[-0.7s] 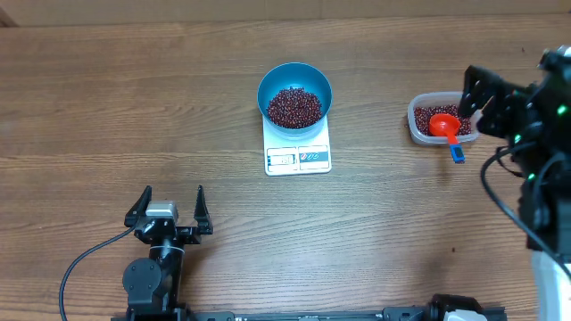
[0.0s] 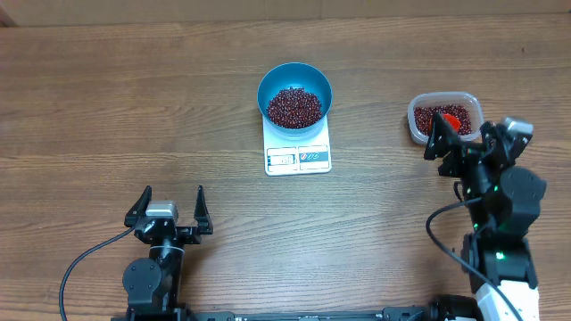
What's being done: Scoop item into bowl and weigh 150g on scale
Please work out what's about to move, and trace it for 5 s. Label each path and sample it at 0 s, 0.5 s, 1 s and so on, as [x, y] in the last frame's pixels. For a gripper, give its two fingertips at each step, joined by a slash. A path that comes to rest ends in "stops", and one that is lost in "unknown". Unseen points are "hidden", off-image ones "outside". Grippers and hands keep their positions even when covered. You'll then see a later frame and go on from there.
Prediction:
robot's right gripper: [438, 117]/[483, 124] [433, 143]/[475, 148] [430, 159]/[473, 163] [428, 163]/[470, 167] [426, 173]/[468, 177] [417, 176]/[461, 175] [401, 183]/[447, 172] stops

